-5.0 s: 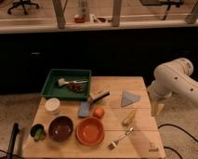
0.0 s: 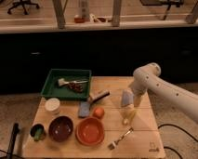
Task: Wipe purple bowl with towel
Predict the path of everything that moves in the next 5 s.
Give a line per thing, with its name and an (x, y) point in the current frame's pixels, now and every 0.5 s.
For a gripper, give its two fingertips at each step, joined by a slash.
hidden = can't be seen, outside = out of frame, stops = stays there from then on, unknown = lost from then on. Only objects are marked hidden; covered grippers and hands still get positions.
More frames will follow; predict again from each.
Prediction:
robot's right gripper: (136, 106)/(130, 88) (135, 106)/(130, 88) (134, 107)/(129, 89) (134, 107)/(129, 90) (133, 107)/(128, 91) (134, 108)/(128, 91) (136, 107)/(128, 90) (136, 106)/(126, 91) (134, 104)/(123, 90) (130, 102)/(124, 95) (128, 98)/(128, 97)

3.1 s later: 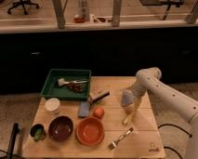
blue-gray towel: (129, 99) (128, 99) (127, 99) (126, 100) (124, 100) (120, 101) (116, 103) (112, 104) (108, 105) (104, 107) (100, 108)
robot's right gripper: (136, 107)/(128, 91) (135, 106)/(125, 91) (134, 104)/(123, 91) (129, 101)/(126, 96) (128, 98)/(128, 97) (128, 95)/(127, 94) (127, 95)/(126, 94) (125, 95)/(124, 94) (122, 95)/(121, 95) (118, 96)/(117, 96) (112, 98)/(111, 97)

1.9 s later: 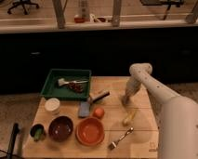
blue-gray towel: (125, 100) (121, 101) (117, 102) (113, 104) (109, 105) (105, 106) (101, 108) (97, 109) (93, 110) (89, 111) (84, 113)
robot's right gripper: (128, 98)/(128, 97) (128, 95)/(127, 95) (126, 95)/(126, 94) (125, 95)/(124, 94) (122, 95)/(122, 94) (118, 96)/(117, 95) (113, 97)/(112, 97) (106, 100)/(105, 99) (98, 103)/(96, 102) (89, 106)/(87, 105) (82, 107)/(81, 107)

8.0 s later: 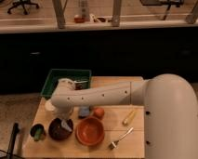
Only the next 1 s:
blue-gray towel: (66, 125) (59, 127) (56, 132)
robot's right gripper: (64, 120)/(62, 120) (56, 122)/(55, 122) (51, 131)/(50, 131)

